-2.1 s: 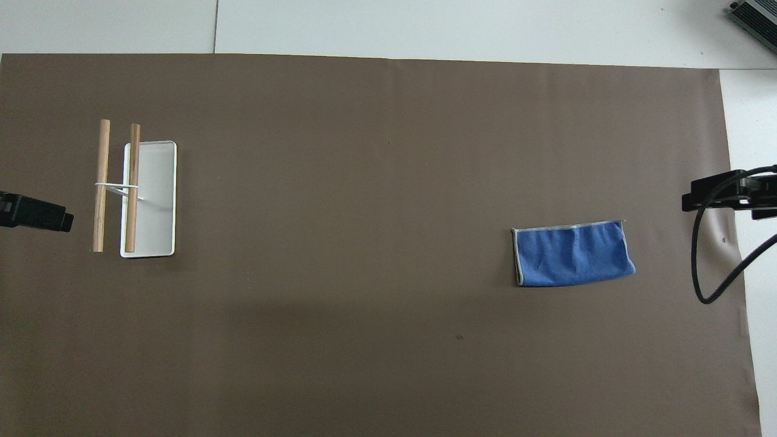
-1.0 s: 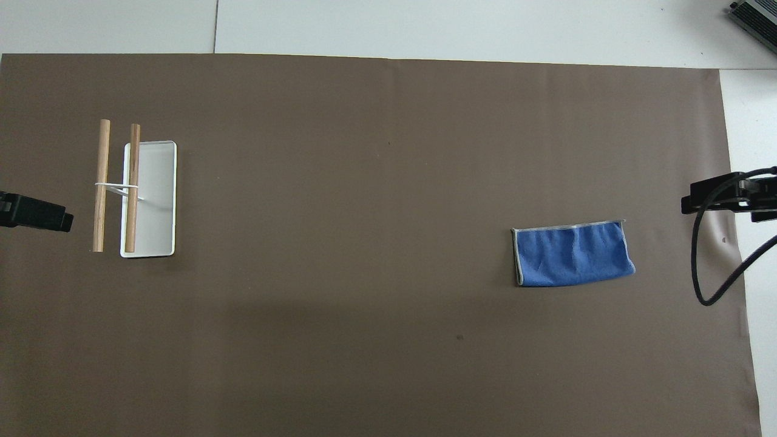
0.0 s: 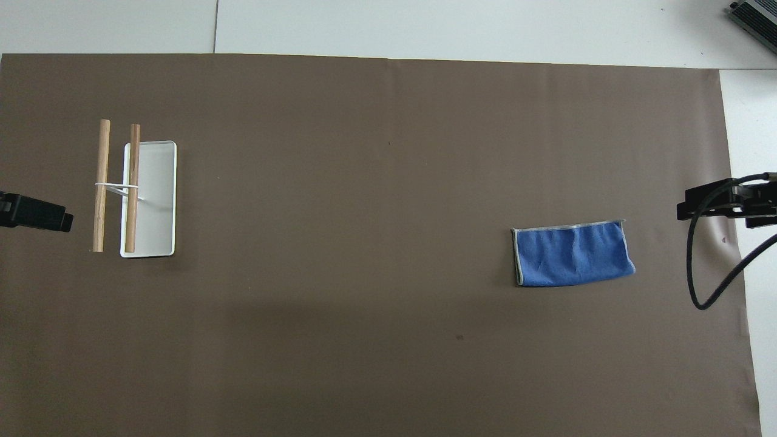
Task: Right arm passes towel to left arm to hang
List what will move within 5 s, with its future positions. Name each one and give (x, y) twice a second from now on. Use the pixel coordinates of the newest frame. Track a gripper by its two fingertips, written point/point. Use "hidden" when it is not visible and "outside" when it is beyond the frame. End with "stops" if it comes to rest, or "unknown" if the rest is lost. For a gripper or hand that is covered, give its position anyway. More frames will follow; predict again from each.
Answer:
blue towel: (573, 254) (573, 254) (573, 254) (573, 254) (573, 254) (573, 254) (573, 254) (573, 254) (573, 254) (570, 251) (566, 236)
robot's right gripper: (748, 220)/(683, 212) (731, 212)/(669, 205) (647, 211)/(595, 208) (608, 243)/(563, 242) (602, 261)/(560, 262) (598, 256)/(557, 258) (599, 257)/(558, 259) (594, 255)/(554, 257) (593, 255)/(554, 257) (579, 252)/(564, 253) (577, 237)/(575, 237)

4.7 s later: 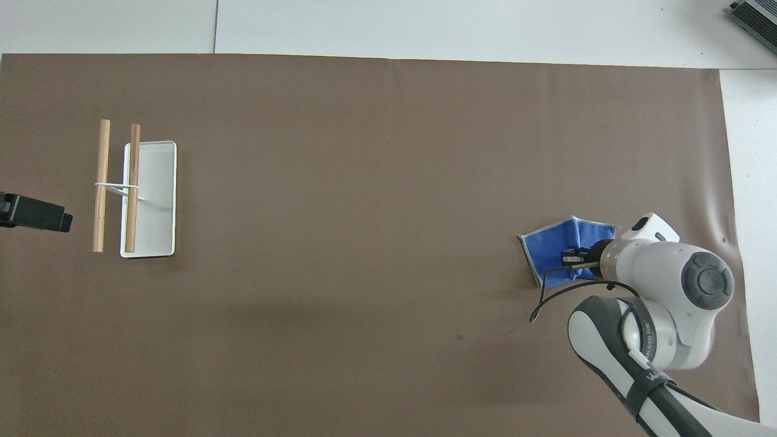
blue towel: (568, 250) (565, 228) (536, 201) (502, 180) (451, 173) (398, 165) (381, 166) (374, 169) (373, 170) (378, 168) (383, 179)
robot's left gripper: (61, 222)/outside (57, 218)/outside (80, 213)/(12, 207) (115, 196)/(55, 202) (180, 187)/(130, 207) (261, 177)/(221, 214) (326, 156)/(297, 210) (359, 155)/(345, 217) (361, 147)/(352, 208) (364, 169)/(363, 180) (362, 173)/(362, 174)
robot's right gripper: (572, 250)/(570, 250) (578, 227)/(576, 227) (560, 199)/(558, 198) (512, 178)/(510, 177) (467, 171)/(466, 170) (417, 161)/(416, 159) (397, 162)/(397, 160) (390, 165)/(389, 164) stops

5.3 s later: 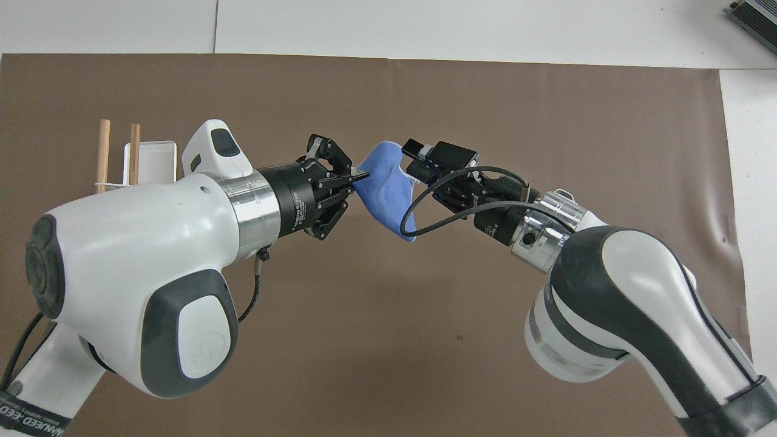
blue towel: (386, 188) (370, 192) (370, 194) (370, 193) (369, 189) (344, 177) (276, 156) (226, 144) (179, 141) (139, 148) (130, 151)
robot's left gripper: (362, 172)/(362, 174) (358, 170)/(358, 171) (357, 169)/(357, 170) (357, 169)/(357, 170) (354, 162)/(354, 163) (328, 147)/(327, 148) (246, 121)/(246, 122) (194, 114)/(194, 116) (137, 108)/(137, 109) (104, 120)/(104, 121) (88, 122)/(88, 123)
robot's right gripper: (409, 164)/(406, 147) (455, 165)/(431, 143) (511, 149)/(476, 140) (554, 151)/(511, 155) (594, 153)/(544, 159) (681, 160)/(622, 162) (769, 188)/(701, 185) (769, 210)/(701, 202) (768, 211)/(699, 204) outside/(714, 204) outside/(719, 205)

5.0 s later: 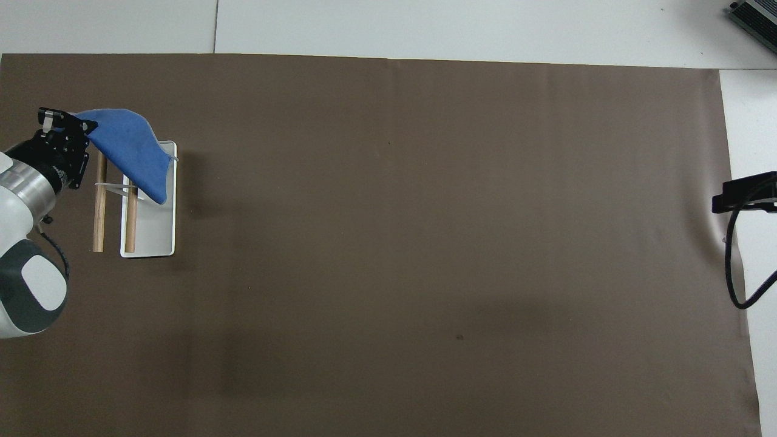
blue towel: (130, 151) (119, 153) (117, 156) (116, 162) (108, 173) (101, 178) (109, 176) (125, 176) stops
robot's left gripper: (89, 122)/(89, 123) (66, 123)/(66, 124) (54, 134)/(54, 135) (66, 148)/(66, 149) (42, 173)/(42, 174) (36, 187)/(36, 189) (50, 183)/(50, 184) (37, 156)/(38, 188) (42, 121)/(41, 173) (106, 104)/(86, 155) (116, 114)/(69, 147)

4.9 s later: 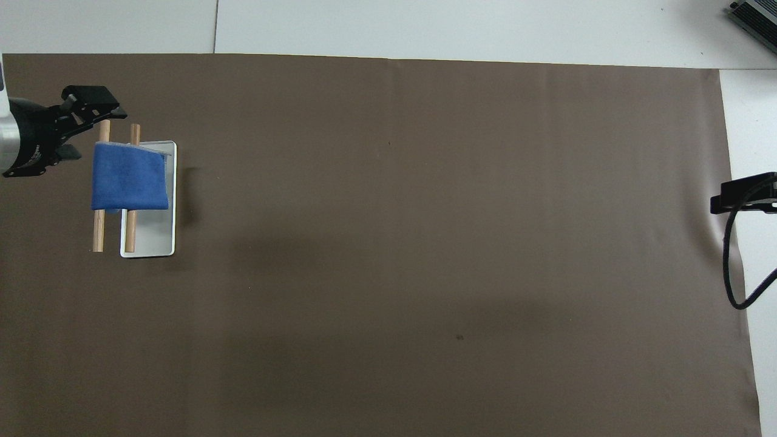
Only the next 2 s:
robot's left gripper: (117, 111)/(74, 148) (109, 139)/(45, 153) (99, 167)/(27, 165) (99, 189)/(27, 184) (96, 190)/(24, 183)

